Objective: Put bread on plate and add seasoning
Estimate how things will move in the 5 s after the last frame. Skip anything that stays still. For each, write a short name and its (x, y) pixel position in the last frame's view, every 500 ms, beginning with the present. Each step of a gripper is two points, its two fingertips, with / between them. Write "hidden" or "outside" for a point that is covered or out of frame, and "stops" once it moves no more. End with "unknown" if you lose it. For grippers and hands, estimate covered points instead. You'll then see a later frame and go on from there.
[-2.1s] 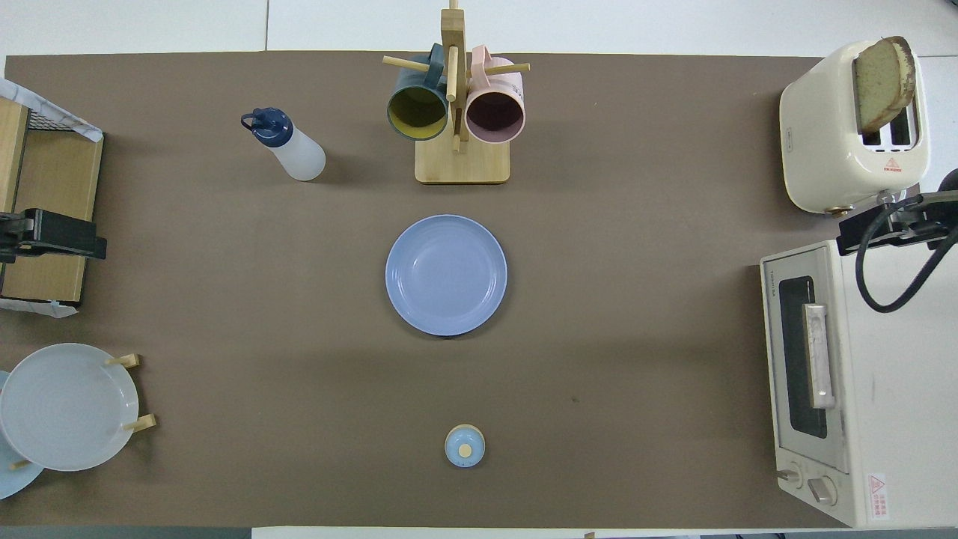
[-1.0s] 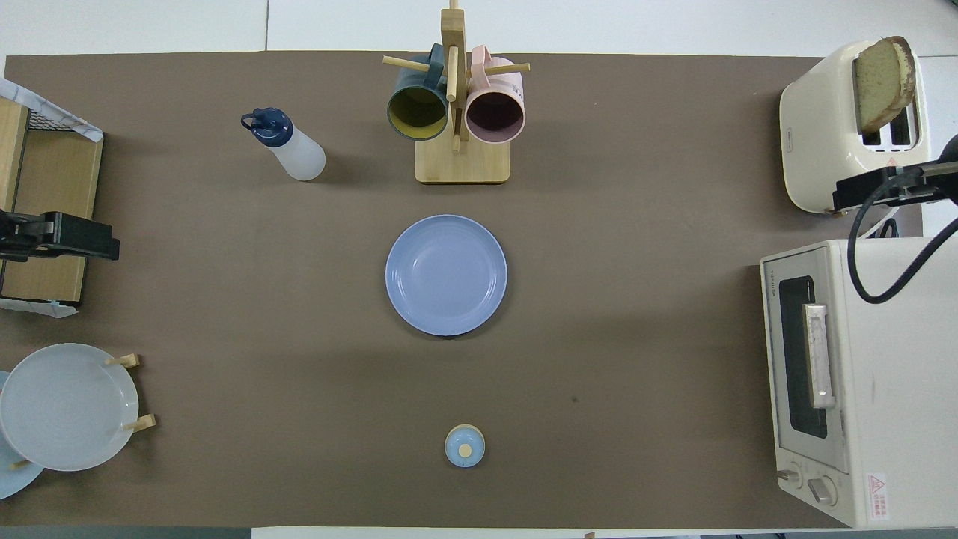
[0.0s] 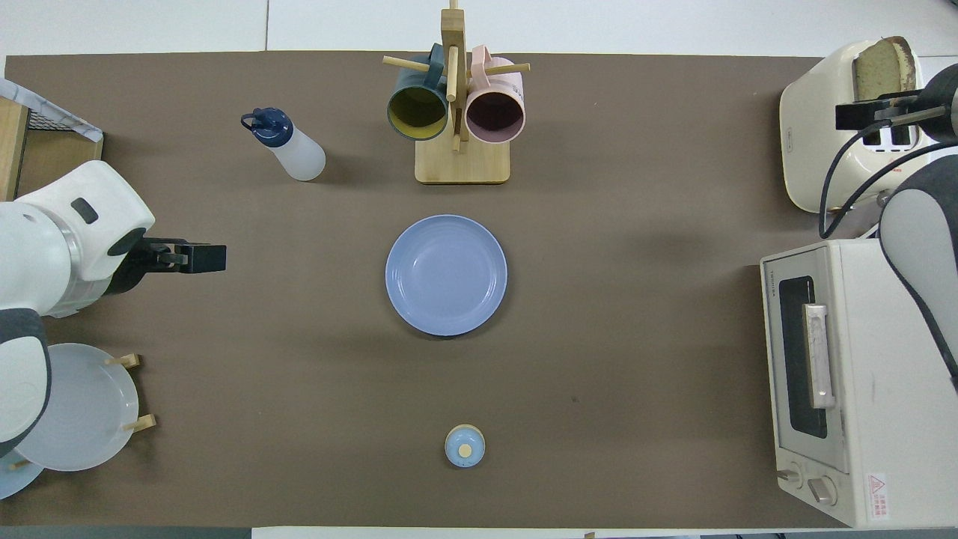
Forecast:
slice of bread: (885, 85) (885, 85) (885, 85) (885, 85) (885, 85) (887, 85) (889, 83) (883, 69) (831, 72) (714, 128) (579, 205)
robot's left gripper: (218, 250)/(145, 245) (273, 236)/(210, 239) (296, 216)/(238, 218) (309, 206)/(255, 208) (313, 204)/(262, 207) (307, 197)/(256, 200) (313, 177)/(261, 182) (322, 166)/(271, 173) (319, 157)/(267, 164) (313, 145)/(261, 151) (314, 135)/(261, 141)
robot's right gripper: (927, 94)/(844, 108) (936, 92)/(860, 105) (953, 93)/(882, 103) (936, 88)/(877, 97) (935, 81)/(884, 91) (927, 84)/(890, 92) (917, 84)/(910, 86) (932, 60)/(926, 63) (879, 54)/(872, 58) (732, 119)/(726, 122) (599, 199)/(593, 200)

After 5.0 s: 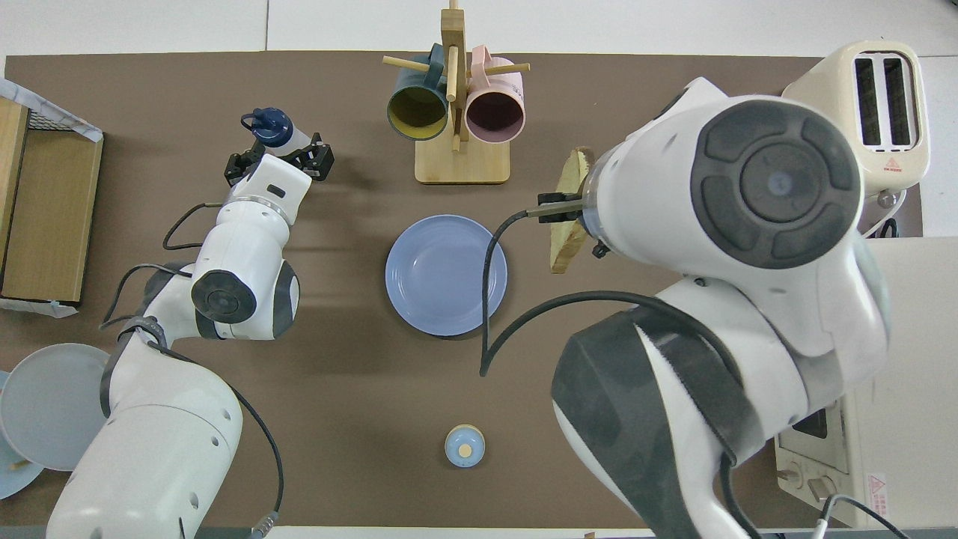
slice of bread: (570, 210) (466, 259) (430, 275) (433, 275) (448, 278) (470, 275) stops
seasoning bottle with blue cap: (289, 145) (286, 141) (285, 141) (284, 142) (282, 139) (277, 131) (260, 122) (238, 114) (227, 108) (214, 132) (216, 198)
robot's left gripper: (314, 135)/(261, 141) (307, 129)/(254, 135) (309, 130)/(257, 136) (306, 130)/(271, 133) (299, 128)/(275, 131) (294, 124)/(271, 127) (274, 116)/(249, 119) (265, 111)/(238, 109) (250, 111)/(221, 105) (240, 141)/(212, 127) (232, 222)/(213, 197)
robot's right gripper: (592, 203)/(586, 204) (479, 262)/(474, 262) (435, 286)/(430, 286) (438, 286)/(434, 286) (469, 290)/(465, 290) (501, 284)/(496, 284) (510, 287)/(506, 286) (509, 288)/(502, 287) (525, 286)/(478, 280) (527, 267)/(466, 256) (535, 241)/(471, 215)

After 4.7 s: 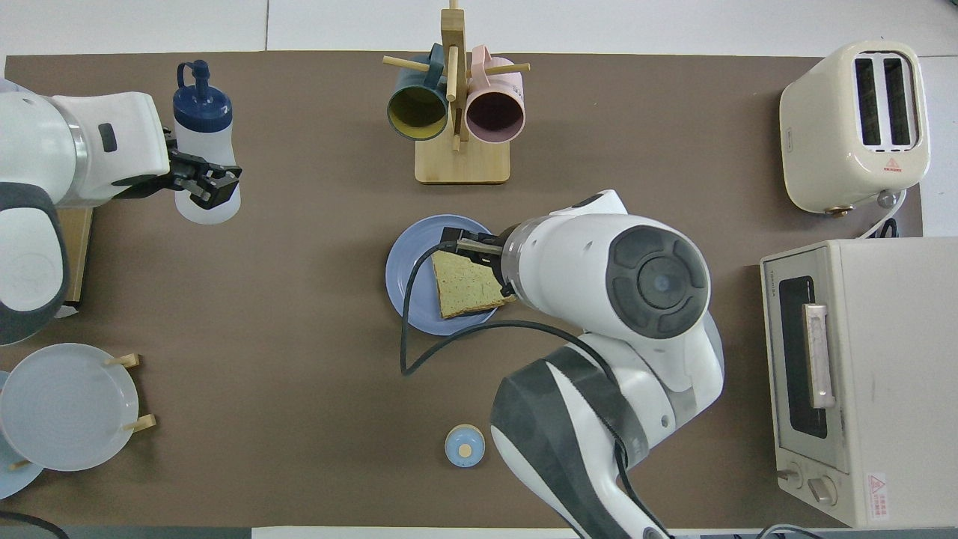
seasoning bottle with blue cap: (205, 151) (227, 234) (269, 277) (296, 292) (298, 294) (303, 298) (304, 298) (301, 302) stops
robot's left gripper: (232, 174)/(207, 155) (244, 262)/(229, 233) (274, 313)/(269, 279) (294, 323)/(292, 289) (296, 323)/(296, 289) (301, 324)/(301, 290) (302, 325)/(302, 291) (300, 330)/(300, 296) stops
robot's right gripper: (521, 260)/(458, 243) (528, 239)/(463, 204) (502, 260)/(430, 222) (438, 297)/(371, 269) (393, 299)/(341, 280) (365, 296)/(324, 283) (371, 296)/(336, 284) (369, 290)/(336, 279) (356, 299)/(323, 289) (356, 298)/(327, 289) (348, 294)/(336, 291)

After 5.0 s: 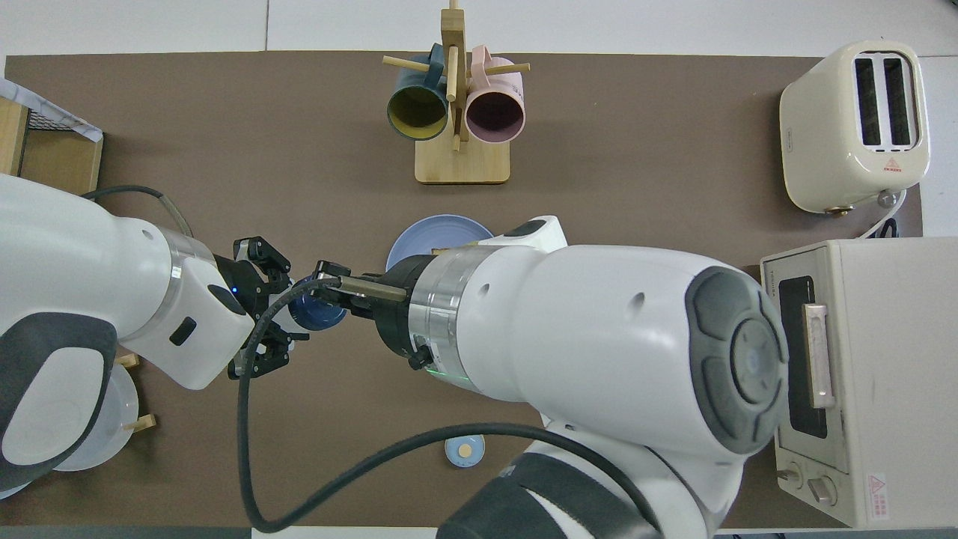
robot's right gripper: (348, 294)/(336, 291) (344, 288)/(334, 282) (353, 277)/(344, 271) (377, 270)/(366, 268) (382, 269)/(371, 267) (375, 271)/(366, 265) (358, 266)/(351, 257) (355, 247)/(350, 239) (375, 256)/(357, 239) (504, 263)/(434, 239) (677, 243)/(605, 241)

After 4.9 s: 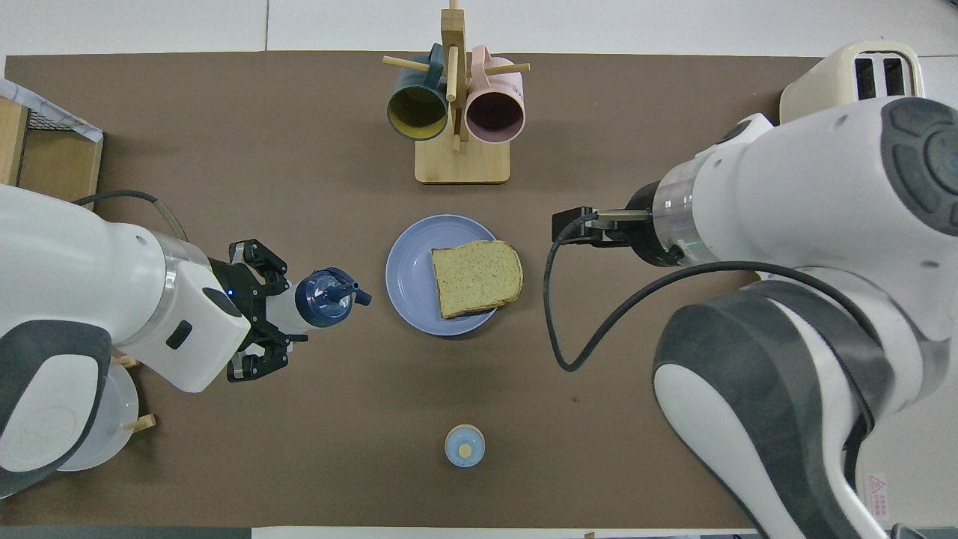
seasoning bottle with blue cap: (310, 302) (318, 299) (325, 295) (329, 288) (332, 282) (352, 277) (361, 271) (367, 272) (371, 278) (373, 287) (368, 281)
robot's left gripper: (298, 334)/(298, 300) (288, 325)/(286, 291) (307, 320)/(304, 287) (309, 309)/(308, 276) (328, 295)/(328, 264) (332, 286)/(333, 255) (334, 283)/(335, 253) (347, 283)/(350, 254) (337, 279)/(343, 249) (343, 295)/(350, 266) (337, 283)/(345, 255)
robot's right gripper: (634, 239)/(563, 235) (809, 249)/(726, 244) (857, 244)/(773, 245) (877, 247)/(793, 249) (881, 245)/(797, 246) (883, 245)/(799, 246) (891, 245)/(807, 245) (919, 243)/(835, 246) stops

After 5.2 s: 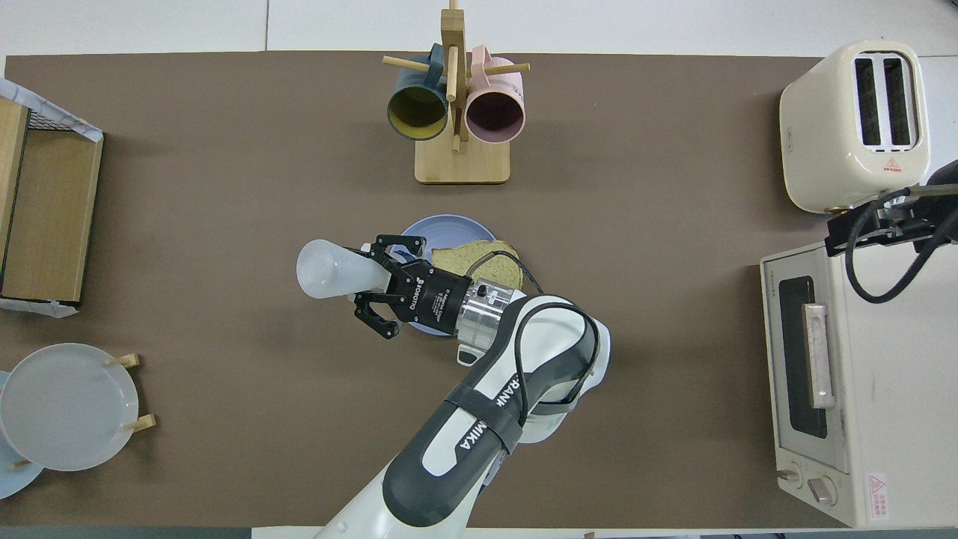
seasoning bottle with blue cap: (364, 274) (408, 298) (405, 291) (348, 234) (406, 275) (402, 273) (372, 252) (337, 236) hidden hidden (232, 142)
robot's left gripper: (333, 277)/(341, 248) (383, 299)/(394, 271) (383, 297)/(393, 268) (319, 237)/(325, 208) (383, 278)/(393, 251) (397, 295)/(408, 267) (333, 242)/(338, 214) (320, 244)/(318, 216) (261, 223)/(247, 193) (221, 196)/(198, 168) (237, 172)/(210, 151)

